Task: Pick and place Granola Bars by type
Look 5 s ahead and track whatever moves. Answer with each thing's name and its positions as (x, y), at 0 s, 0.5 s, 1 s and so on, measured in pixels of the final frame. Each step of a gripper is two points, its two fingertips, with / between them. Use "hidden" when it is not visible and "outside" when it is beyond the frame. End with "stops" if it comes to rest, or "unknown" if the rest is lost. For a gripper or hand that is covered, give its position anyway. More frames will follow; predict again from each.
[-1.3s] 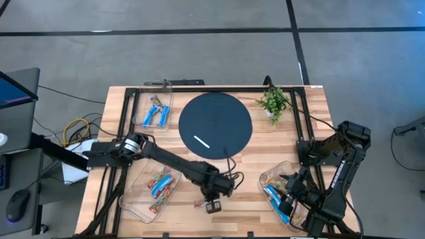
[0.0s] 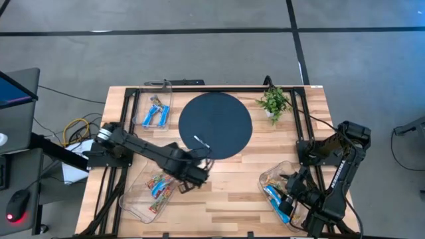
red-wrapped granola bar: (182, 183) hidden hidden hidden hidden (158, 174) stops
robot's left gripper: (183, 168)/(183, 169) (162, 172)/(163, 173) (159, 169)/(164, 176) (180, 151)/(186, 158) (186, 109)/(194, 114) (174, 82)/(182, 87) (188, 82)/(197, 85) (249, 113)/(250, 124) (230, 83)/(234, 92) (208, 82)/(211, 91) (196, 85)/(199, 94)
robot's right gripper: (274, 187)/(280, 176) (269, 181)/(275, 170) (266, 179)/(272, 168) (264, 168)/(269, 156) (271, 136)/(278, 125) (273, 121)/(281, 111) (274, 105)/(284, 96) (264, 110)/(268, 97) (250, 107)/(251, 93) (264, 102)/(264, 89) (278, 101)/(280, 89)

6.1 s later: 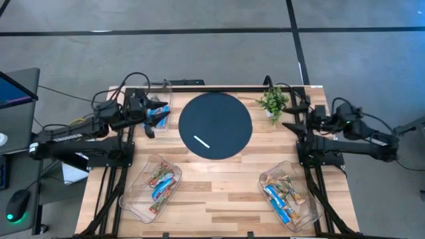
robot's left gripper: (168, 102)/(170, 110) (162, 111)/(162, 119) (157, 114)/(158, 121) (159, 117)/(160, 125) (157, 118)/(158, 125) (160, 123)/(160, 130) (166, 128)/(167, 134) (166, 129)/(167, 134) (167, 135)/(168, 142) (168, 138)/(168, 146) (168, 139)/(167, 147)
robot's right gripper: (283, 123)/(283, 110) (279, 132)/(278, 119) (275, 138)/(273, 126) (271, 141)/(269, 129) (271, 140)/(269, 129) (271, 139)/(270, 128) (270, 139)/(269, 128) (269, 139)/(267, 129) (266, 144)/(265, 132) stops

